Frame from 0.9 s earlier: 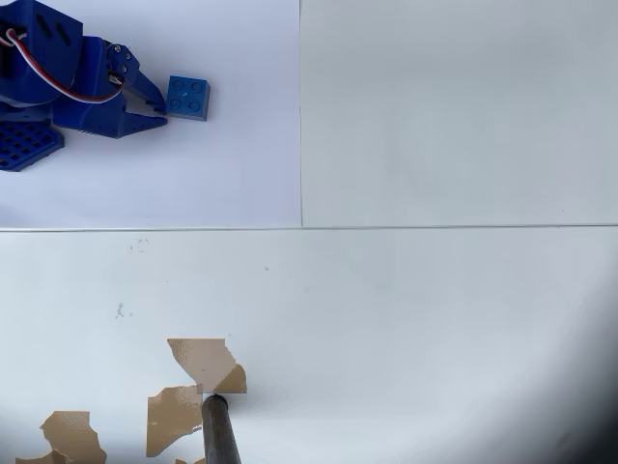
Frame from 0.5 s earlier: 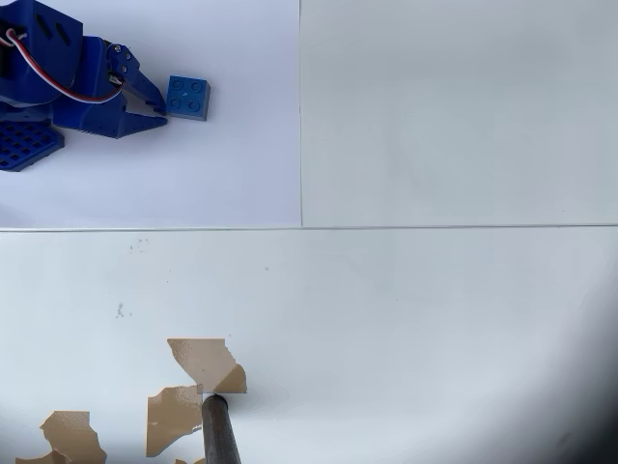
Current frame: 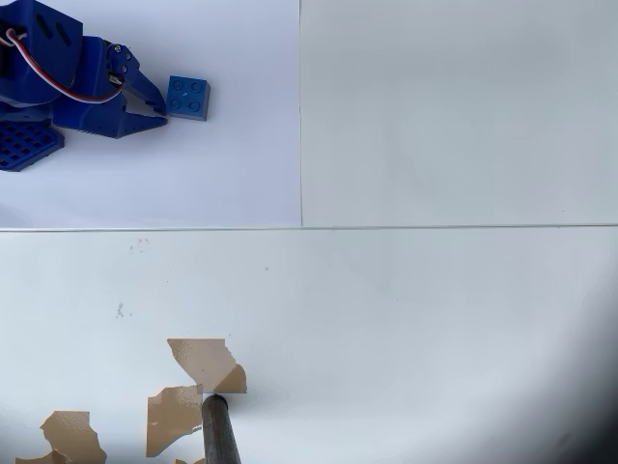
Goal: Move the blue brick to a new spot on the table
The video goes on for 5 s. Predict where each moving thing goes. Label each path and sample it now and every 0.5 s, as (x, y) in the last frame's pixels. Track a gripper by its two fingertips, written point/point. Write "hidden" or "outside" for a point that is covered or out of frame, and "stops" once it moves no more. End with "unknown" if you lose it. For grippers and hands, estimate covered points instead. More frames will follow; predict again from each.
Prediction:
blue brick: (188, 99) (188, 99) (188, 99) (188, 99) (189, 99) (189, 102) (190, 104) (198, 174) (125, 287) (51, 331) (62, 326)
gripper: (168, 119)/(168, 119) (168, 119)/(168, 119) (168, 119)/(168, 119) (157, 129)/(157, 128) (163, 113)/(174, 71) (186, 127)/(197, 85) (192, 122)/(199, 99) (194, 171)/(210, 150) (126, 307)/(150, 299) (46, 335)/(71, 337) (38, 334)/(80, 335)

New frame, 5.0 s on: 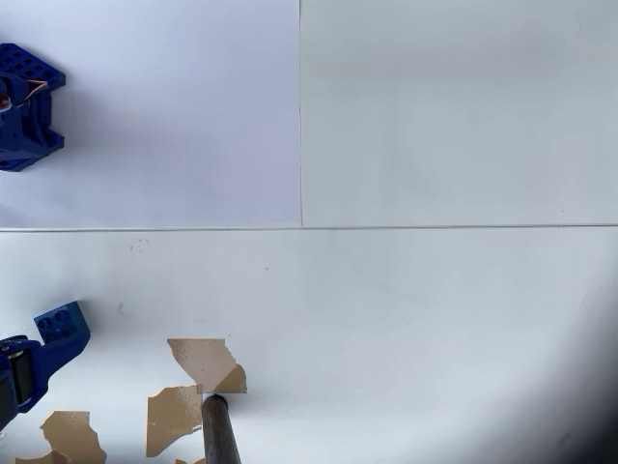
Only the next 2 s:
gripper: (38, 334)/(80, 335) (124, 205)/(134, 190) (155, 107)/(155, 107) (147, 108)/(147, 108) (164, 129)/(164, 129)

